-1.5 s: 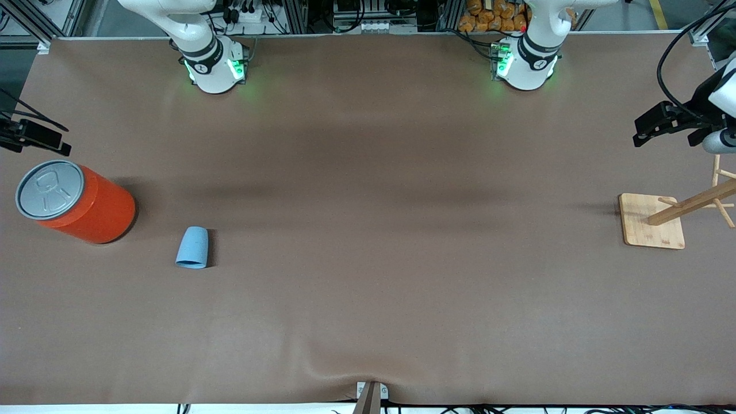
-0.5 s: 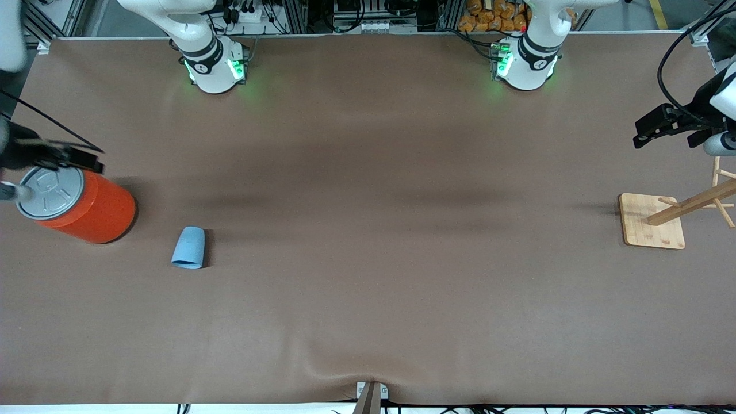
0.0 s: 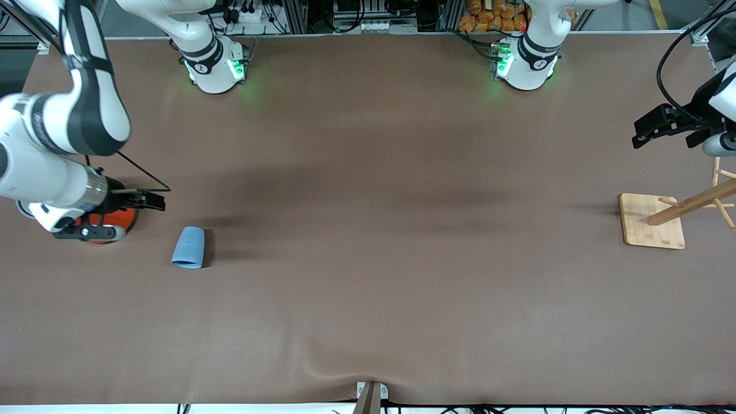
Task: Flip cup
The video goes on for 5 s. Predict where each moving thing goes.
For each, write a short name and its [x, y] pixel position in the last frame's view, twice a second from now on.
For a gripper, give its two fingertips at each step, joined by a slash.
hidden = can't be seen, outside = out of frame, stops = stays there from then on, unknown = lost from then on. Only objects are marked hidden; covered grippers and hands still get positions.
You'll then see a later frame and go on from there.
light blue cup: [189, 247] [189, 247] [189, 247] [189, 248] [181, 250] [196, 247] [273, 232] [344, 225] [377, 218] [388, 217] [390, 217]
robot's left gripper: [636, 144]/[685, 143] [635, 144]/[684, 143] [634, 144]/[683, 143] [634, 144]/[683, 144] [633, 144]/[682, 144] [633, 144]/[682, 144] [632, 144]/[681, 144] [628, 146]/[675, 146] [627, 147]/[674, 146] stops
robot's right gripper: [127, 207]/[162, 207] [153, 223]/[185, 223] [166, 235]/[197, 234] [172, 250]/[202, 250] [170, 254]/[196, 249] [164, 256]/[189, 237] [261, 243]/[274, 216] [342, 237]/[346, 212] [387, 229]/[383, 207] stops

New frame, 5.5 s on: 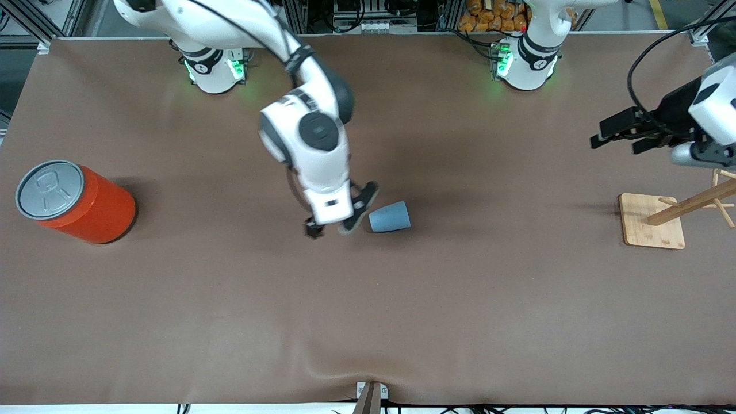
robot's left gripper: [592, 144]/[630, 149] [543, 167]/[564, 171] [497, 189]/[511, 191] [449, 195]/[458, 198] [420, 200]/[430, 202] [405, 209]/[414, 210] [398, 210]/[408, 211] [395, 218]/[403, 219] [394, 218]/[398, 219] stops
robot's right gripper: [319, 234]/[337, 206] [183, 259]/[218, 237] [82, 227]/[128, 214] [80, 178]/[123, 177] [49, 150]/[94, 152] [47, 151]/[91, 157] [44, 153]/[89, 156] [39, 157]/[84, 158] [41, 173]/[88, 173] [40, 178]/[88, 179] [45, 183]/[93, 183]

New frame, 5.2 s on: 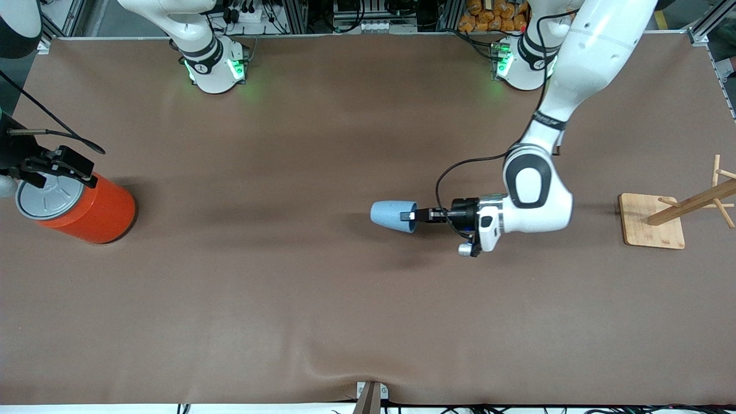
light blue cup: [393, 215] [454, 215] [535, 215] hidden hidden [526, 215] stops
robot's left gripper: [400, 217]/[401, 217] [454, 216]/[455, 216] [531, 212]/[533, 212] [538, 218]/[540, 218] [515, 210]/[517, 210] [516, 216]/[521, 216] [512, 216]/[541, 213] [529, 210]/[568, 204] [557, 218]/[599, 211] [589, 212]/[634, 207] [646, 139]/[697, 137]
robot's right gripper: [45, 184]/[93, 184] [61, 169]/[108, 168] [53, 153]/[100, 153] [51, 161]/[99, 159] [53, 158]/[101, 157] [61, 154]/[107, 152] [55, 151]/[101, 150] stops

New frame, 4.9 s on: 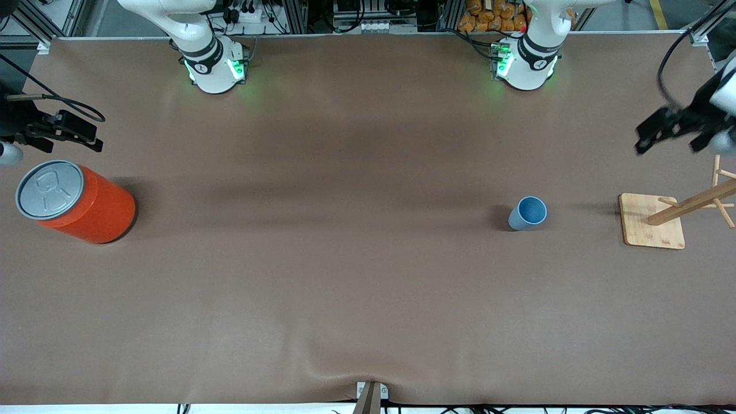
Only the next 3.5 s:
robot's left gripper: [638, 152]/[689, 149] [655, 120]/[709, 118] [652, 144]/[705, 144] [664, 144]/[719, 143] [661, 144]/[713, 143] [660, 146]/[711, 142] [659, 147]/[710, 143] [655, 147]/[705, 144]

